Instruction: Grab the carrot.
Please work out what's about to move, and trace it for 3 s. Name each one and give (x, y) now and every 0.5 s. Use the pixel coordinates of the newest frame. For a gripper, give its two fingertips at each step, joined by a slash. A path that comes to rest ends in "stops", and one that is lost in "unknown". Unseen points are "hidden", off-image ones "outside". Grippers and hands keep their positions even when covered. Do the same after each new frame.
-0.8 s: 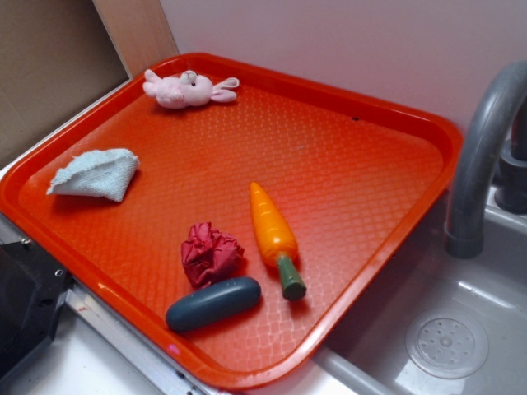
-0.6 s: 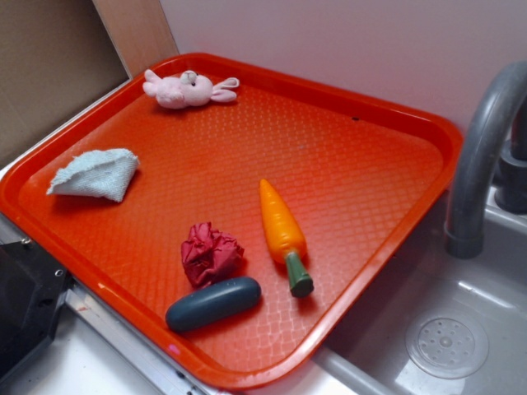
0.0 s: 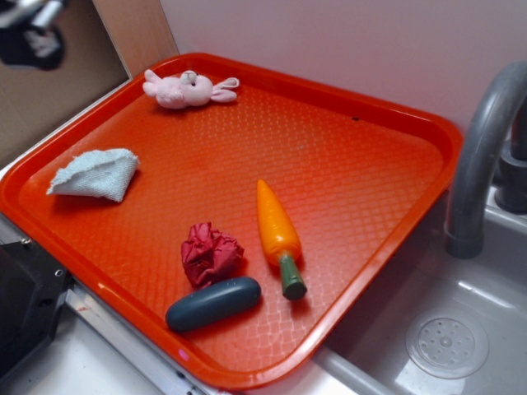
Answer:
orange toy carrot: (280, 235) (277, 237) (277, 237) (277, 237) (285, 235) (236, 188) (183, 141)
crumpled red paper: (211, 255) (211, 255) (211, 255) (204, 267) (202, 279) (196, 288) (189, 292)
dark green toy cucumber: (213, 304) (213, 304) (213, 304) (216, 310) (219, 326) (230, 337) (240, 341)
robot's right gripper: outside/(42, 50) (121, 118)/(195, 105) (215, 159)/(284, 150) (249, 218)/(318, 219) (281, 277)/(348, 285) (257, 292)/(311, 305) (132, 109)/(177, 122)

